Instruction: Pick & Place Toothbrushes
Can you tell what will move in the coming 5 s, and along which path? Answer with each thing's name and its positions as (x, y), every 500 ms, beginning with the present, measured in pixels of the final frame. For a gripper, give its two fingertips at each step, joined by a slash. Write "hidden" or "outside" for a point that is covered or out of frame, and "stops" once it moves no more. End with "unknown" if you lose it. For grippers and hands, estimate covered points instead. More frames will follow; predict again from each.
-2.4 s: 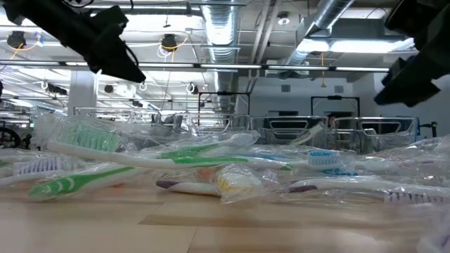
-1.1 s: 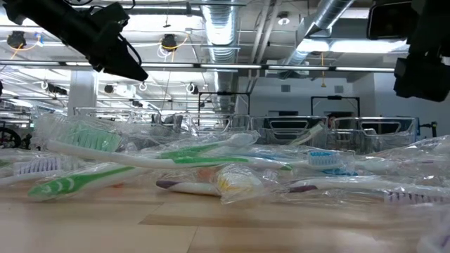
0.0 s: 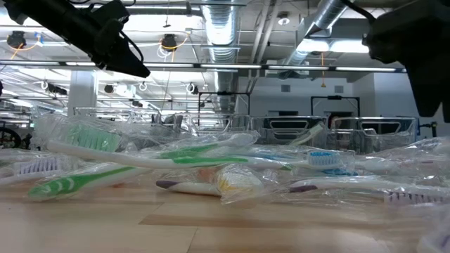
wrapped purple toothbrush: (415, 155) (415, 155) (415, 155) (415, 155) (415, 155) (414, 156) (413, 153) (415, 136) (420, 86) (425, 58) (422, 61)
robot's right gripper: (424, 116)/(449, 122) (405, 113)/(429, 122) (416, 121)/(439, 127) (398, 140)/(424, 144) (393, 157)/(415, 158) (406, 158)/(407, 158) (408, 158)/(408, 158) (407, 131)/(407, 131) (424, 71)/(424, 71) (435, 47)/(435, 47) (419, 57)/(419, 57)

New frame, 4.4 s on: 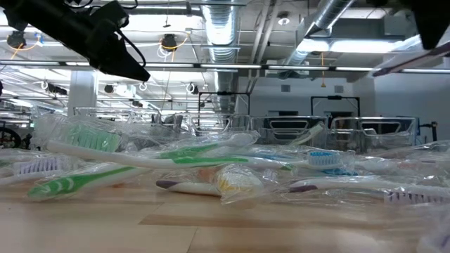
wrapped purple toothbrush: (422, 57) (428, 60) (408, 63) (411, 64) (399, 71) (386, 94) (376, 117) (366, 141) (366, 143) stops
robot's left gripper: (148, 79)/(149, 77) (148, 80)/(149, 79) (152, 74)/(149, 70) (152, 71)/(150, 67) (155, 66)/(152, 62) (155, 65)/(152, 62) (155, 66)/(152, 63) (152, 73)/(149, 70) (153, 70)/(150, 67) (144, 52)/(136, 47) (155, 58)/(144, 50)
robot's right gripper: (429, 49)/(429, 49) (435, 55)/(435, 55) (396, 61)/(396, 61) (403, 61)/(403, 61) (383, 73)/(383, 73) (368, 98)/(368, 98) (361, 120)/(361, 121) (355, 121)/(369, 120) (363, 60)/(378, 70) (400, 58)/(413, 74) (327, 46)/(323, 61)

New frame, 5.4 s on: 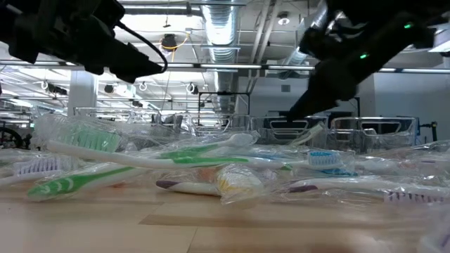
wrapped orange toothbrush with yellow bristles: hidden hidden hidden hidden hidden (264, 11) (257, 8) (244, 4) (233, 1) (229, 3) (225, 8)
robot's left gripper: (160, 69)/(147, 61) (160, 68)/(147, 60) (160, 68)/(147, 60) (160, 68)/(147, 60) (159, 69)/(146, 61) (160, 66)/(146, 57) (178, 36)/(160, 16) (192, 14)/outside outside outside outside
robot's right gripper: (284, 119)/(287, 116) (254, 147)/(254, 136) (258, 165)/(259, 153) (258, 165)/(258, 165) (264, 157)/(264, 157) (255, 56)/(255, 56) outside outside outside (230, 8)/(230, 8) (227, 13)/(227, 13)

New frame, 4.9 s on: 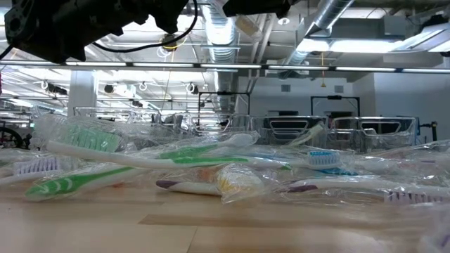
wrapped orange toothbrush with yellow bristles: (225, 8) (224, 8) (224, 8) (224, 14) (219, 27) (214, 36) (217, 52) (219, 83) (214, 99) (212, 103) (211, 116)
robot's left gripper: outside outside outside outside (203, 0)/outside (202, 8)/(201, 6) (221, 34)/(221, 32) (224, 76)/(225, 75) (220, 87)/(221, 85) (217, 92)/(219, 89) (213, 96)/(215, 93)
robot's right gripper: (227, 13)/(227, 13) (227, 12)/(227, 12) (227, 11)/(227, 13) (234, 24)/(239, 29) outside/(265, 1) (317, 9)/(314, 22) (326, 11)/(322, 23) stops

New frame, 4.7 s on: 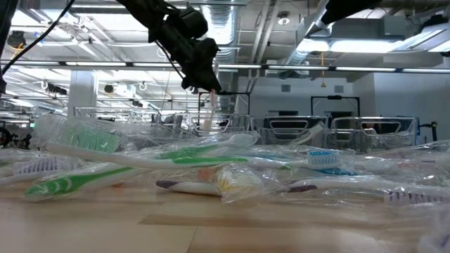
wrapped orange toothbrush with yellow bristles: (212, 104) (210, 125) (210, 135) stops
robot's left gripper: (217, 92)/(219, 89) (212, 97)/(216, 93) (212, 98)/(218, 92) (220, 93)/(224, 85) (193, 95)/(193, 85) (155, 54)/(146, 38) (143, 47)/(129, 29) (152, 49)/(138, 31) stops
robot's right gripper: (328, 11)/(324, 22) (328, 11)/(324, 22) (328, 13)/(325, 23) (328, 11)/(325, 23) (345, 8)/(337, 24) (388, 11)/(375, 30) (414, 38)/(402, 49) (395, 91)/(398, 100) (391, 118)/(395, 127) (387, 146)/(392, 150) (417, 147)/(420, 151)

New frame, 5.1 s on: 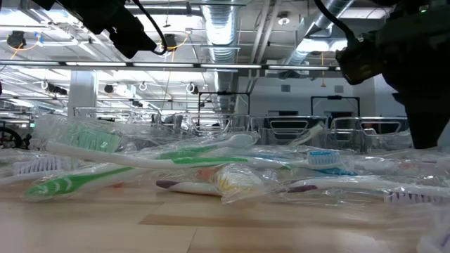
wrapped orange and white toothbrush: (398, 164) (398, 164) (398, 164) (398, 165) (397, 167) (395, 167) (394, 167) (390, 149) (386, 123) (389, 103) (386, 55)
robot's left gripper: (153, 47)/(139, 30) (155, 46)/(141, 28) (157, 43)/(143, 25) (157, 43)/(144, 25) (156, 49)/(143, 32) (157, 48)/(143, 31) (157, 48)/(143, 31) (157, 48)/(143, 31) (157, 48)/(143, 31) (156, 48)/(143, 31) (171, 47)/(161, 32)
robot's right gripper: (418, 147)/(420, 151) (416, 147)/(421, 151) (415, 147)/(421, 151) (411, 150)/(418, 154) (416, 174)/(419, 175) (418, 174)/(419, 175) (420, 174)/(420, 174) (423, 170)/(423, 170) (415, 116)/(415, 116) (436, 110)/(436, 110) (387, 54)/(387, 54)

